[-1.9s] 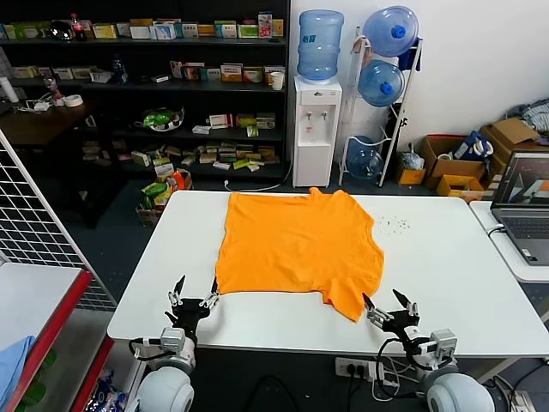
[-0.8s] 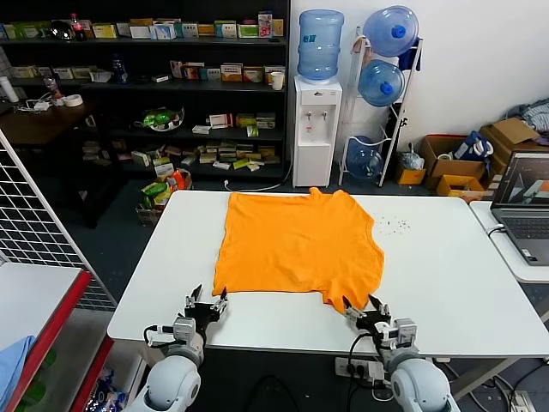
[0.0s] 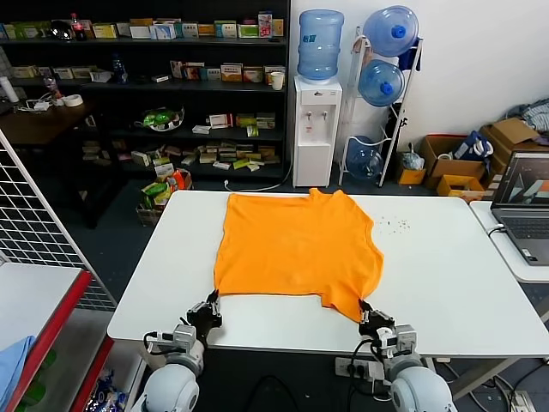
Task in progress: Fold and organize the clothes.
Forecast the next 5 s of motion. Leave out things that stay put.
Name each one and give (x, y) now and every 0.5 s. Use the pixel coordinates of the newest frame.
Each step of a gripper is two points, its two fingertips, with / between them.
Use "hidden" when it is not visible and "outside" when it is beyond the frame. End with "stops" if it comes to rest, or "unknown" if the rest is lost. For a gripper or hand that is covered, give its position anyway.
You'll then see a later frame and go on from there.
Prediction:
orange T-shirt: (299, 247) (301, 263) (304, 266) (304, 256) (304, 253) (305, 252) (305, 252) (305, 252) (305, 258) (307, 272) (309, 294)
robot's left gripper: (216, 290)/(218, 290) (206, 292)/(208, 293) (209, 298)/(212, 298) (213, 277)/(215, 278) (219, 267)/(221, 267) (213, 264)/(228, 268) (204, 273)/(233, 279) (216, 287)/(233, 291) (222, 291)/(224, 292) (218, 301)/(220, 302) (212, 333)/(218, 335)
robot's right gripper: (364, 302)/(362, 302) (378, 317)/(375, 318) (385, 307)/(383, 307) (385, 274)/(382, 275) (377, 260)/(374, 260) (389, 263)/(368, 267) (405, 288)/(374, 293) (395, 296)/(381, 298) (396, 300)/(393, 300) (407, 318)/(404, 319) (418, 338)/(411, 340)

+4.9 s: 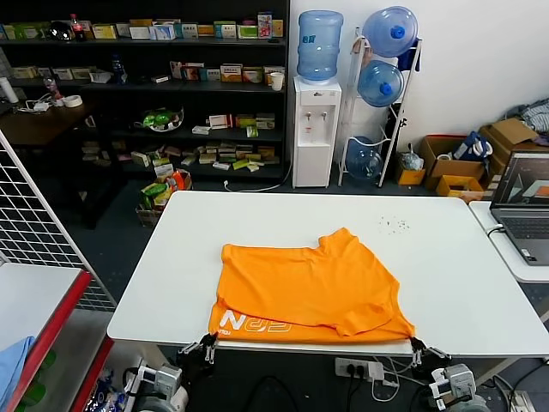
orange T-shirt: (309, 294) (309, 295) (309, 295) (309, 295) (308, 295) (307, 295) (305, 300) (304, 305) (303, 310) stops
robot's left gripper: (214, 329)/(217, 330) (204, 325)/(226, 332) (204, 277)/(235, 286) (209, 250)/(237, 255) (205, 245)/(231, 247) (212, 253)/(226, 254) (218, 252)/(219, 252) (211, 249)/(212, 249) (209, 286)/(210, 287) (205, 297)/(219, 300) (200, 309)/(225, 310)
robot's right gripper: (415, 339)/(412, 339) (431, 318)/(406, 323) (416, 273)/(385, 278) (392, 243)/(365, 246) (375, 239)/(351, 240) (358, 244)/(349, 245) (356, 240)/(354, 241) (376, 254)/(373, 254) (388, 295)/(386, 296) (396, 298)/(378, 303) (402, 295)/(369, 304)

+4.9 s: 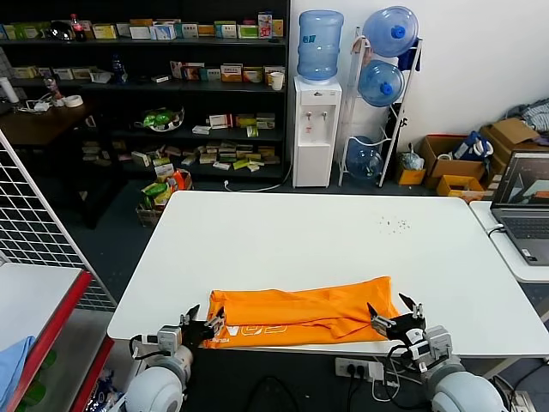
orange T-shirt: (303, 315) (294, 312) (285, 309) (265, 301) (244, 293) (247, 293) (251, 295) stops
robot's left gripper: (198, 308)/(225, 309) (214, 311)/(224, 312) (202, 296)/(205, 296) (139, 256)/(142, 256) (186, 261)/(189, 262) (246, 276)/(249, 276) (273, 272)/(282, 272) (248, 271)/(275, 271) (202, 275)/(229, 278) (200, 282)/(225, 284) (214, 286)/(228, 287)
robot's right gripper: (402, 296)/(370, 305) (402, 294)/(369, 303) (404, 285)/(370, 293) (401, 277)/(367, 283) (408, 278)/(374, 284) (415, 280)/(380, 286) (413, 280)/(378, 286) (411, 278)/(377, 285) stops

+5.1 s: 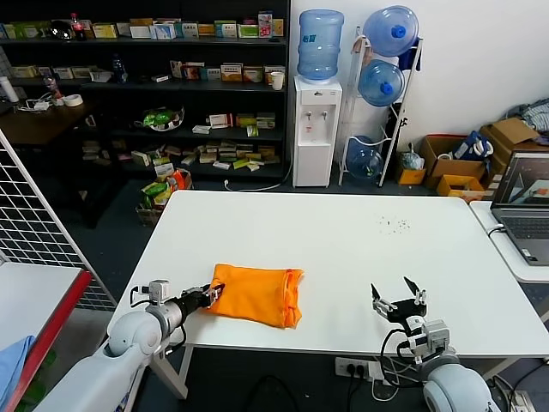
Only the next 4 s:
orange T-shirt: (254, 295) (211, 287) (160, 276) (107, 257) (109, 258) (136, 271) (178, 279) (258, 276) (286, 277)
robot's left gripper: (215, 285)/(227, 286) (204, 281)/(207, 281) (133, 267)/(136, 267) (71, 233)/(74, 234) (86, 231)/(89, 232) (142, 257)/(145, 258) (206, 267)/(209, 268) (284, 260)/(286, 260) (299, 250)/(316, 250)
robot's right gripper: (407, 279)/(374, 286) (402, 277)/(369, 283) (392, 272)/(359, 280) (390, 270)/(357, 278) (390, 274)/(357, 282) (392, 278)/(359, 286) (401, 276)/(367, 283) (411, 275)/(377, 282) (412, 273)/(378, 279)

